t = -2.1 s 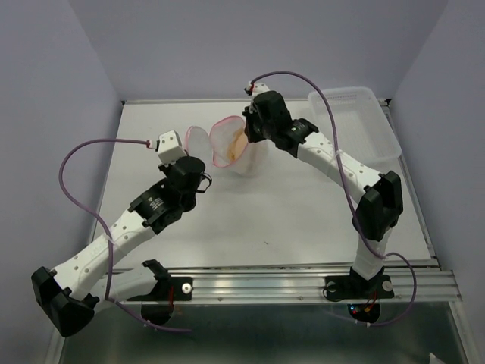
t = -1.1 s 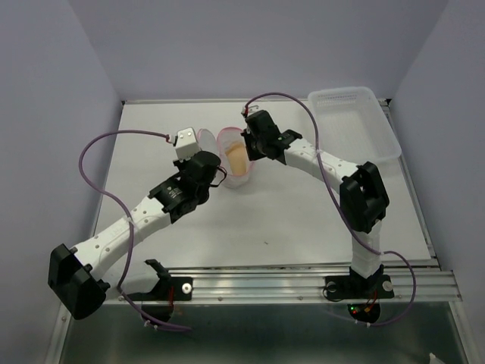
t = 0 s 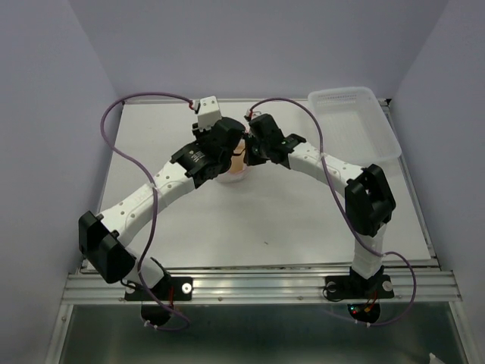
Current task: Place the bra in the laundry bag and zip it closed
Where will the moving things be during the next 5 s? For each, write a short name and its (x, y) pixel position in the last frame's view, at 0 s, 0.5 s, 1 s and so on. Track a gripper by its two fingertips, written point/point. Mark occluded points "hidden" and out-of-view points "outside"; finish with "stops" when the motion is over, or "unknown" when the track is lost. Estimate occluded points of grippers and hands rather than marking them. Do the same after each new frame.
white mesh laundry bag with pink zipper: (230, 157) (230, 161) (231, 167) (230, 168) (230, 168) (231, 164) (236, 155) (237, 155) (241, 153) (246, 149) (251, 145)
beige bra: (233, 161) (233, 162) (233, 160) (233, 161) (233, 161) (235, 160) (239, 159) (242, 160) (245, 159) (248, 156) (252, 153)
robot's left gripper: (209, 141)/(219, 138) (221, 143)/(248, 142) (189, 147)/(214, 139) (181, 165)/(204, 154) (175, 168)/(198, 156) (175, 172)/(197, 160) (175, 178)/(197, 165) (178, 177)/(200, 165) (182, 175)/(204, 165) (189, 168)/(211, 157) (194, 159)/(216, 150)
robot's right gripper: (246, 159)/(246, 159) (246, 161)/(246, 161) (246, 163)/(247, 163) (241, 152)/(264, 148) (249, 201)/(266, 195) (239, 195)/(242, 193) (231, 173)/(231, 173) (231, 168)/(231, 168) (238, 153)/(238, 153) (248, 144)/(248, 144) (263, 145)/(263, 145)

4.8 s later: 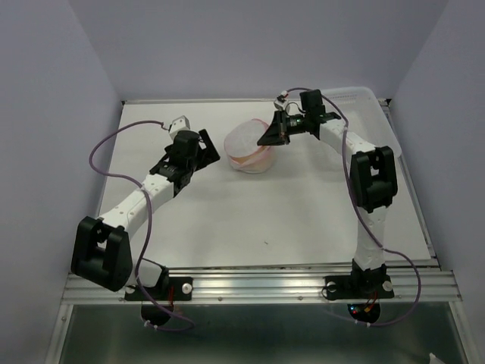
white mesh laundry bag with pink zipper: (249, 146) (255, 143) (258, 146) (257, 146) (256, 146) (254, 146) (250, 147) (241, 154) (239, 158) stops
beige bra: (251, 154) (254, 151) (255, 152) (254, 153) (253, 153) (253, 153) (250, 154) (242, 161) (240, 165) stops
robot's left gripper: (193, 160)/(215, 151) (196, 156)/(218, 147) (205, 154)/(226, 146) (211, 150)/(232, 142) (210, 136)/(232, 132) (199, 148)/(222, 145) (198, 149)/(220, 145) (204, 150)/(226, 149) (215, 149)/(232, 152) (224, 148)/(237, 150) (227, 146)/(238, 146)
robot's right gripper: (258, 144)/(258, 144) (271, 140)/(276, 144) (282, 137)/(295, 139) (279, 131)/(296, 132) (264, 163)/(284, 151) (259, 155)/(275, 136) (254, 156)/(262, 143) (254, 143)/(254, 143) (252, 146)/(253, 145) stops

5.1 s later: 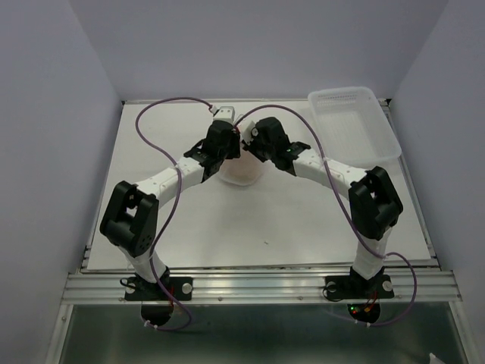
white mesh laundry bag with pink zipper: (242, 160) (242, 159) (244, 160) (244, 161) (243, 161) (238, 163) (236, 164) (239, 164) (243, 165) (249, 168) (249, 168)
beige bra: (242, 166) (243, 166) (245, 167) (245, 168) (244, 168) (238, 170) (237, 171) (240, 171) (244, 173) (249, 175) (249, 176)
robot's left gripper: (226, 146)/(238, 146) (224, 144)/(235, 144) (224, 141)/(233, 143) (229, 143)/(237, 145) (232, 143)/(239, 145) (229, 145)/(237, 148) (229, 147)/(232, 148) (230, 150)/(233, 151) (244, 157)/(246, 158) stops
robot's right gripper: (254, 148)/(255, 147) (254, 148)/(254, 147) (256, 148)/(256, 147) (257, 148)/(257, 148) (257, 148)/(258, 147) (253, 148)/(253, 147) (249, 148)/(250, 147) (251, 147)/(252, 147) (256, 160)/(267, 144) (260, 163)/(272, 142) (250, 167)/(259, 147)

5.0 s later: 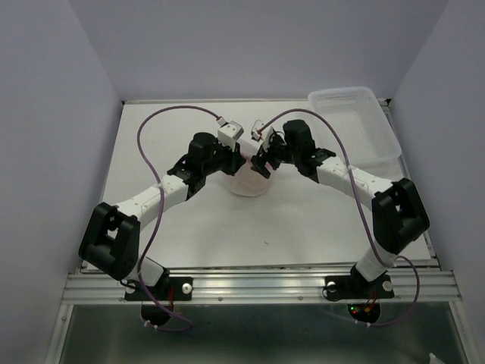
robot's left gripper: (244, 158)/(246, 160) (244, 157)/(247, 159) (235, 153)/(249, 161) (241, 155)/(249, 159) (247, 150)/(253, 153) (249, 151)/(250, 151) (241, 150)/(243, 151) (233, 151)/(237, 153) (237, 155)/(241, 157) (250, 152)/(254, 154) (248, 149)/(253, 152)
robot's right gripper: (250, 167)/(259, 147) (250, 157)/(250, 156) (251, 155)/(251, 154) (252, 155)/(253, 154) (254, 152)/(254, 152) (255, 152)/(256, 151) (252, 150)/(252, 149) (254, 150)/(254, 149) (259, 149)/(260, 149) stops

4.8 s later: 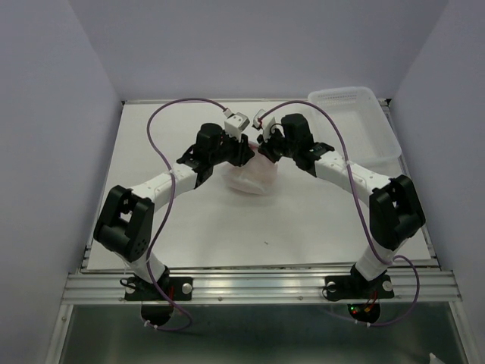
robot's left gripper: (250, 150)/(254, 153) (249, 147)/(254, 150) (253, 147)/(254, 148) (245, 147)/(246, 148) (225, 142)/(226, 142) (225, 144)/(225, 144) (234, 145)/(234, 145) (240, 147)/(240, 147) (238, 146)/(238, 146) (226, 147)/(226, 147) (224, 146)/(224, 146)
robot's right gripper: (258, 150)/(258, 149) (257, 150)/(258, 149) (258, 151)/(259, 150) (257, 150)/(258, 150) (260, 148)/(261, 147) (257, 160)/(271, 139) (249, 160)/(259, 139) (242, 156)/(245, 149) (245, 151)/(245, 151) (255, 158)/(255, 158) (265, 159)/(265, 159)

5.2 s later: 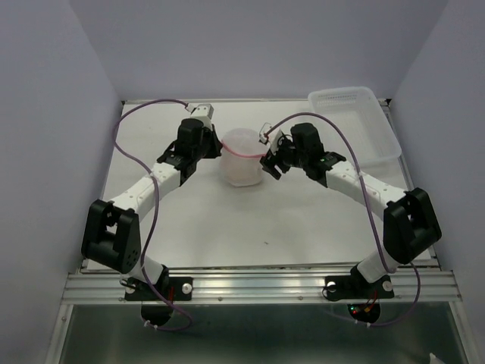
white mesh laundry bag with pink zipper: (243, 158) (239, 153) (240, 156) (240, 161) (240, 168) (240, 174) (238, 170) (236, 163) (235, 166) (233, 176) (233, 177)
beige bra: (244, 169) (240, 165) (241, 167) (240, 170) (240, 176) (241, 181) (239, 178) (237, 172) (235, 174) (234, 182) (234, 185)
robot's left gripper: (221, 144)/(221, 144) (228, 144)/(228, 144) (233, 148)/(233, 148) (234, 148)/(234, 148) (222, 149)/(222, 149) (215, 153)/(215, 153) (215, 148)/(215, 148) (222, 146)/(222, 146) (223, 146)/(223, 146) (215, 149)/(215, 149) (208, 155)/(208, 155)
robot's right gripper: (261, 168)/(271, 151) (241, 164)/(249, 145) (236, 159)/(243, 142) (238, 151)/(238, 151) (246, 157)/(246, 157) (253, 162)/(253, 162) (246, 165)/(253, 148) (233, 159)/(238, 141) (230, 152)/(231, 148) (236, 157)/(236, 157) (239, 162)/(239, 161)

